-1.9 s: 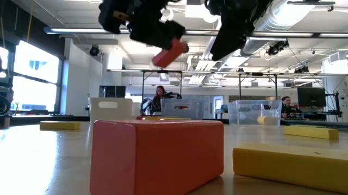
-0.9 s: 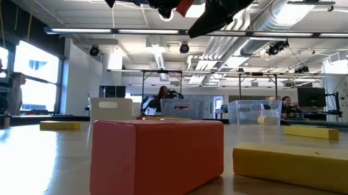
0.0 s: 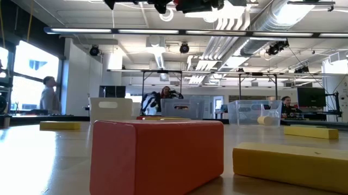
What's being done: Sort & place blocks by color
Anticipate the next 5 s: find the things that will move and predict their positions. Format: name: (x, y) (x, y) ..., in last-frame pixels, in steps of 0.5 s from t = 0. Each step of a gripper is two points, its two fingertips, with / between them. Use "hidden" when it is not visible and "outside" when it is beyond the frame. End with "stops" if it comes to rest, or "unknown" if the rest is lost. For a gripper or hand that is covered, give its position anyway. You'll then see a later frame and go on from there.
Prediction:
red rectangular block: (179, 1) (179, 1) (179, 1) (185, 14) (192, 27) (197, 38) (198, 52) (194, 68) (191, 84) (189, 99) (189, 107)
robot's left gripper: outside outside outside outside (182, 12)/(182, 5) (167, 41)/(169, 40) (161, 44)/(163, 45) (156, 47)/(157, 48) (155, 48)/(157, 49) (154, 49)/(156, 50) (152, 51)/(153, 51)
robot's right gripper: (177, 9)/(183, 12) outside/(179, 1) outside (176, 4)/(179, 6) (185, 29)/(188, 30) (195, 48)/(198, 47) (195, 57)/(198, 58) (188, 82)/(191, 83) (187, 97)/(191, 97) (187, 101)/(191, 101) (187, 98)/(193, 98)

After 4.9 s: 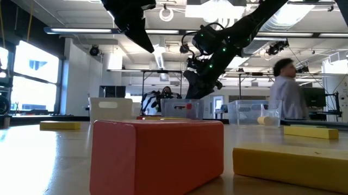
robot's right gripper: (187, 100)/(193, 100) (193, 85)/(199, 87) (206, 85)/(211, 88) (237, 93)/(243, 95) (269, 95)/(275, 95) (300, 93)/(307, 91) (304, 92)/(312, 91) (310, 91)/(317, 88) (318, 89)/(322, 84) (313, 91)/(317, 87) (325, 101)/(331, 100)

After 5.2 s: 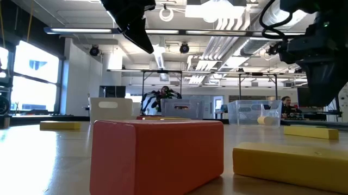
flat yellow block: (310, 132) (310, 132) (311, 132) (304, 123) (287, 106) (259, 83) (249, 76) (239, 68) (243, 92) (247, 105) (250, 108)
robot's left gripper: (152, 51)/(153, 52) (152, 51)/(153, 52) (152, 51)/(153, 51) (152, 51)/(153, 51) (151, 51)/(153, 52) (150, 52)/(150, 54) (140, 59)/(139, 60) (144, 58)/(146, 56) (143, 60)/(148, 56) (140, 77)/(146, 74) (139, 99)/(147, 98)
robot's right gripper: (314, 103)/(323, 105) (302, 114)/(312, 116) (307, 135)/(318, 135) (312, 136)/(316, 136) (284, 107)/(288, 108) (254, 82)/(257, 83) (233, 68)/(236, 69) (237, 70)/(240, 70) (242, 94)/(245, 94) (245, 108)/(248, 108) (246, 109)/(250, 109)

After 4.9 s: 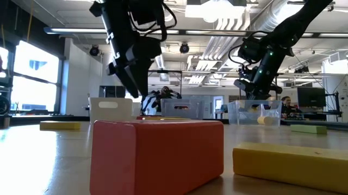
flat yellow block: (250, 107) (249, 113) (248, 119) (247, 122) stops
red arch block: (149, 120) (149, 120) (149, 120) (150, 120) (152, 119) (155, 115) (160, 92) (168, 76) (175, 75) (177, 81) (177, 90)
robot's left gripper: (138, 96)/(146, 95) (138, 109)/(148, 109) (144, 112)/(155, 111) (143, 125)/(154, 125) (147, 125)/(151, 125) (144, 118)/(147, 119) (150, 92)/(153, 93) (164, 77)/(167, 77) (168, 77)/(171, 76) (172, 81)/(175, 80) (170, 96)/(173, 95)
robot's right gripper: (247, 109)/(250, 109) (246, 109)/(252, 109) (246, 109)/(254, 109) (246, 109)/(254, 109) (244, 104)/(252, 105) (247, 107)/(255, 107) (246, 101)/(254, 101) (246, 88)/(254, 91) (260, 86)/(269, 91) (290, 80)/(298, 88) outside

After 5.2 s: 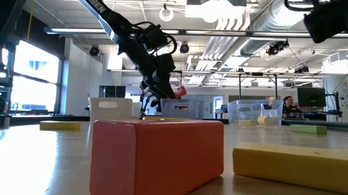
green arch block: hidden hidden hidden hidden hidden hidden hidden hidden (315, 91) (280, 82) (235, 61)
robot's left gripper: (170, 96)/(173, 96) (169, 96)/(174, 95) (175, 87)/(181, 85) (184, 72)/(190, 70) (184, 74)/(189, 71) (184, 74)/(189, 71) (184, 74)/(189, 71) (186, 74)/(190, 70) (193, 67)/(194, 63) (198, 66)/(195, 63) (194, 69)/(190, 67)
robot's right gripper: outside outside outside outside outside outside outside outside outside (288, 95)/(292, 95) (241, 70)/(242, 71)

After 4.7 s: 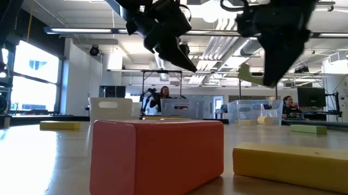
green arch block: (257, 76) (221, 51) (217, 53) (216, 53) (215, 53) (210, 68) (187, 83) (155, 88) (130, 93) (121, 99) hidden
robot's left gripper: (194, 70)/(190, 68) (197, 67)/(191, 65) (205, 59)/(200, 56) (210, 53)/(207, 50) (209, 53)/(207, 51) (203, 63)/(201, 62) (181, 77)/(180, 78) (147, 75)/(147, 77) (126, 82)/(127, 84) (115, 89)/(117, 90) (113, 91)/(116, 93)
robot's right gripper: (266, 86)/(269, 87) (230, 61)/(231, 63) (226, 61)/(227, 63) (224, 61)/(225, 63) (223, 60)/(225, 63) (222, 60)/(226, 64) (224, 61)/(227, 65) (223, 60)/(227, 64) (222, 61)/(226, 64) (220, 53)/(225, 61) (222, 51)/(224, 64)

